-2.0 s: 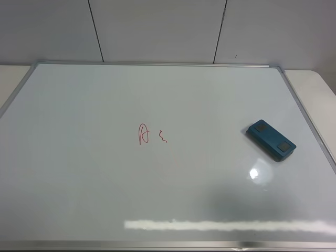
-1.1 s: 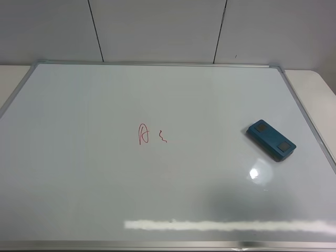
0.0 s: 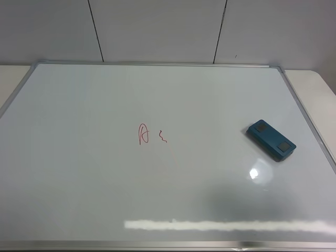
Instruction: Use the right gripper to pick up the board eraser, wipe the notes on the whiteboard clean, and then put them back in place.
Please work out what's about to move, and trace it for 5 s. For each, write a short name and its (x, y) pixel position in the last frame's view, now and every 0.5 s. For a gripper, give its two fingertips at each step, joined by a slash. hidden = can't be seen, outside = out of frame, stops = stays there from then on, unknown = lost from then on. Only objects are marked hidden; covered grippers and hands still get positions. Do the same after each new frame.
black robot gripper: outside outside outside (312, 129)/(326, 108) (300, 134)/(314, 113) (282, 143)/(297, 121) (273, 147)/(291, 124) (267, 149)/(286, 126) (260, 152)/(282, 129) (261, 153)/(282, 131) (265, 143)/(278, 130)

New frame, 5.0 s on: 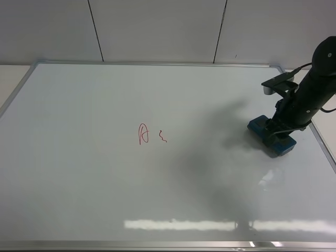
blue board eraser: (271, 135) (257, 135) (214, 121) (187, 120) (175, 126) (163, 132) (144, 142) (130, 149) (142, 136) (155, 124) (158, 118)
black robot gripper: (266, 143)/(279, 130) (251, 142)/(264, 129) (209, 128)/(222, 116) (181, 127)/(194, 115) (170, 133)/(182, 121) (158, 139)/(170, 126) (140, 151)/(150, 136) (127, 158)/(136, 143) (139, 145)/(149, 131) (151, 131)/(161, 118) (153, 126)/(165, 113)

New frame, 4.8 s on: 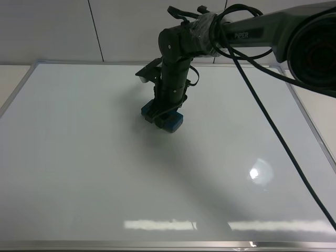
blue board eraser: (162, 116) (152, 121) (134, 131) (122, 137) (141, 117) (159, 107) (168, 76) (190, 68) (213, 69) (234, 105) (255, 141)
black robot gripper: (158, 123)/(169, 111) (147, 129)/(159, 116) (131, 141)/(141, 126) (120, 147)/(129, 131) (137, 127)/(148, 113) (154, 115)/(167, 103) (157, 85)/(179, 74) (177, 76)/(203, 69) (199, 75)/(227, 72) (220, 110)/(248, 108) (242, 145)/(269, 144)

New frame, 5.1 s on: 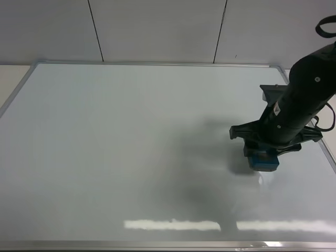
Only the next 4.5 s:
blue board eraser: (260, 150) (261, 153) (261, 159) stops
black robot gripper: (247, 154)/(274, 153) (248, 159)/(275, 157) (243, 162)/(280, 158) (237, 156)/(281, 150) (264, 131)/(304, 127) (301, 106)/(335, 104) outside outside outside outside

